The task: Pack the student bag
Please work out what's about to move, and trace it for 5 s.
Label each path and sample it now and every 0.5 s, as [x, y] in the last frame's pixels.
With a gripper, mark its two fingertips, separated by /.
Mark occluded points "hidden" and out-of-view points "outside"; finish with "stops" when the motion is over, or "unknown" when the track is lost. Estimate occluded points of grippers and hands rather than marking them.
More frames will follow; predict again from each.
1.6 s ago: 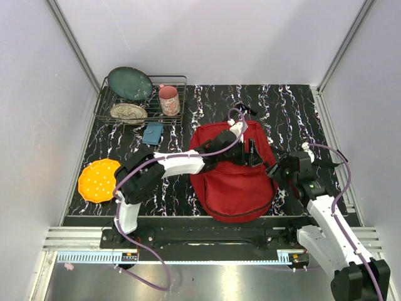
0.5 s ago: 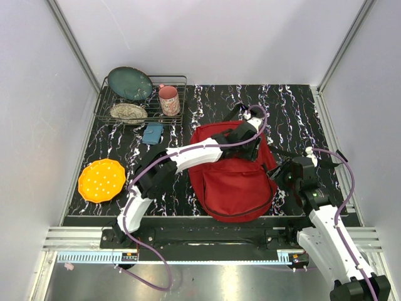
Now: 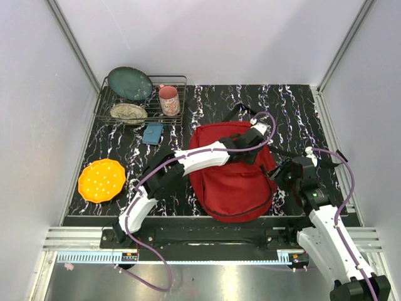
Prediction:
left gripper: [253, 164]/[256, 158] [244, 164]/[247, 158] [237, 166]/[240, 161] [236, 173]/[239, 167] [236, 183]/[240, 176] [235, 188]/[239, 183] [237, 189]/[241, 183] stops
right gripper: [267, 173]/[271, 178] [261, 172]/[267, 178] [255, 169]/[264, 177] [251, 172]/[262, 180] [253, 176]/[262, 183] [252, 172]/[261, 181] [250, 173]/[259, 181] [251, 176]/[258, 184] [251, 179]/[257, 186] [252, 178]/[256, 185] [253, 172]/[258, 180]

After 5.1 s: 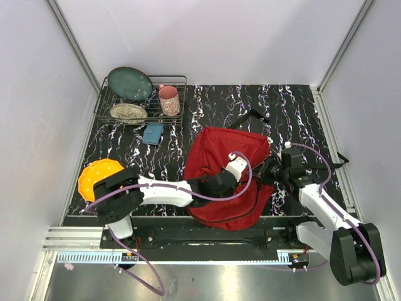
left gripper: [239, 187]/[242, 182] [241, 189]/[244, 184] [242, 189]/[245, 185] [242, 191]/[245, 187] [241, 191]/[245, 187] [240, 191]/[243, 187] [238, 190]/[240, 186] [235, 188]/[238, 185] [233, 187]/[235, 183] [224, 184]/[227, 181] [212, 178]/[215, 174]
right gripper: [253, 172]/[258, 180] [251, 179]/[256, 188] [251, 181]/[255, 190] [250, 182]/[254, 191] [249, 182]/[253, 191] [248, 183]/[252, 191] [247, 184]/[251, 191] [244, 183]/[250, 190] [241, 183]/[249, 190] [237, 182]/[249, 190] [235, 181]/[249, 190]

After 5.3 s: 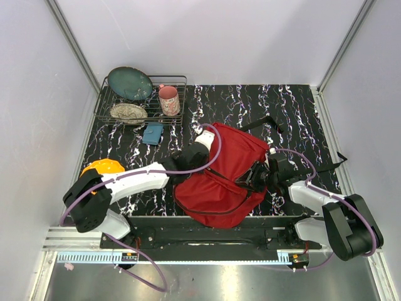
red backpack: [222, 175] [222, 175] [222, 175] [223, 174] [226, 167] [228, 162] stops
left gripper: [202, 172]/[206, 169] [198, 172]/[203, 165] [192, 175]/[197, 165] [187, 183]/[188, 168] [199, 180]/[197, 156] [184, 165]/[179, 143] [161, 146]/[156, 126] [156, 138]/[155, 123] [151, 133]/[158, 126] [150, 134]/[159, 131] [149, 137]/[161, 135]
right gripper: [235, 181]/[249, 190] [239, 178]/[251, 188] [242, 180]/[253, 190] [241, 185]/[254, 195] [243, 166]/[255, 176] [250, 155]/[264, 164] [251, 160]/[266, 171] [251, 164]/[266, 173] [250, 166]/[264, 175] [248, 166]/[263, 177] [248, 167]/[262, 177]

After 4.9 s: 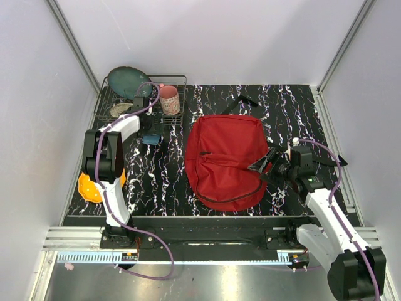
blue wallet: [153, 134] [154, 137] [157, 147] [166, 167] [166, 167] [166, 167] [166, 167] [166, 167] [166, 167] [168, 166] [174, 163]
left gripper: [149, 135]/[160, 134] [149, 141]/[162, 140] [154, 153]/[164, 146] [169, 174]/[168, 152] [166, 163]/[156, 142] [167, 164]/[154, 145] [166, 162]/[150, 144] [167, 160]/[149, 143] [168, 159]/[149, 143] [167, 158]/[148, 143] [165, 148]/[145, 132]
right gripper: [247, 167]/[262, 177] [248, 167]/[262, 177] [248, 166]/[261, 177] [243, 164]/[257, 174] [212, 165]/[226, 171] [181, 168]/[194, 173] [169, 165]/[181, 171] [166, 163]/[177, 169] [167, 163]/[175, 169] [171, 164]/[177, 167] [178, 162]/[182, 165]

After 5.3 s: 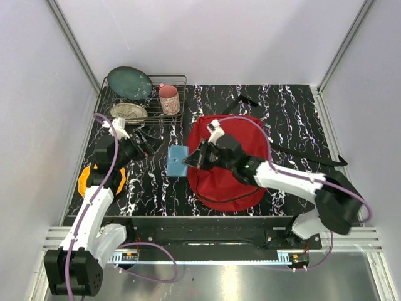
blue wallet: [177, 161] [199, 163] [203, 165] [203, 164] [203, 163] [202, 161] [199, 154] [196, 150] [198, 150] [202, 148] [238, 152]
left gripper: [164, 142]/[143, 127] [186, 145]/[174, 137] [196, 148]/[188, 143] [202, 153]/[196, 148] [208, 156]/[203, 152] [208, 154]/[204, 150] [203, 146]/[199, 143] [198, 140]/[195, 138] [199, 140]/[196, 138] [201, 143]/[198, 140] [210, 139]/[200, 126]
right gripper: [182, 161]/[185, 164] [205, 163]/[207, 167] [209, 165]/[211, 168] [208, 165]/[210, 168] [208, 164]/[210, 167] [208, 164]/[211, 168] [207, 166]/[215, 172] [203, 167]/[217, 174] [199, 163]/[210, 169] [202, 160]/[207, 165] [236, 163]/[239, 167]

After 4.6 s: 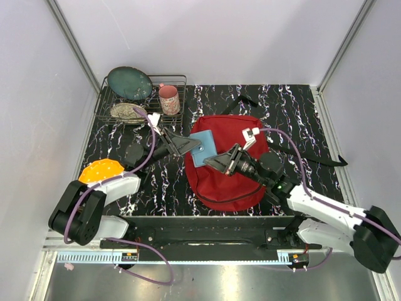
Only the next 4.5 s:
blue wallet: [203, 148] [251, 154] [279, 158] [288, 160] [287, 160] [286, 161] [286, 161] [285, 161] [282, 161] [279, 161]
left gripper: [202, 144]/[199, 140] [213, 137]/[201, 121] [221, 151]/[222, 130] [220, 159]/[228, 136] [213, 159]/[220, 137] [208, 155]/[214, 131] [223, 149]/[231, 126] [227, 154]/[236, 131] [221, 153]/[228, 137] [230, 156]/[239, 134]
right gripper: [204, 160]/[207, 164] [247, 165]/[250, 168] [272, 169]/[277, 171] [281, 171]/[286, 173] [281, 171]/[286, 173] [280, 171]/[285, 173] [280, 171]/[285, 173] [279, 172]/[284, 174] [277, 172]/[282, 174] [275, 172]/[280, 173]

